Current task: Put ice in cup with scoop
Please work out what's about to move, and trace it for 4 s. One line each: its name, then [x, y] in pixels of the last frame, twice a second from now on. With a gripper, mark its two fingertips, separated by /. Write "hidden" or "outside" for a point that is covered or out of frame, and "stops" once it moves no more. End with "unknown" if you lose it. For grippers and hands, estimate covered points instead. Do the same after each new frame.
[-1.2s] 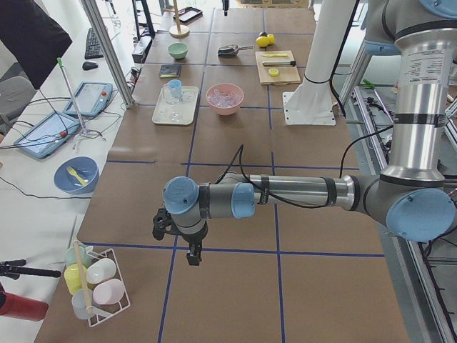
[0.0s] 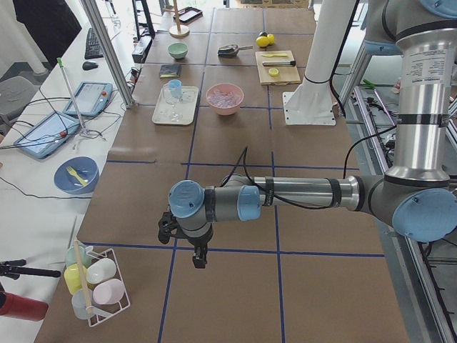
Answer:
robot's left gripper: [204, 262]/[207, 235] [204, 261]/[207, 234] [203, 260]/[207, 234] [201, 257]/[205, 230] [199, 252]/[203, 225] [196, 251]/[200, 225] [195, 253]/[199, 226] [194, 256]/[198, 230] [194, 257]/[198, 230]

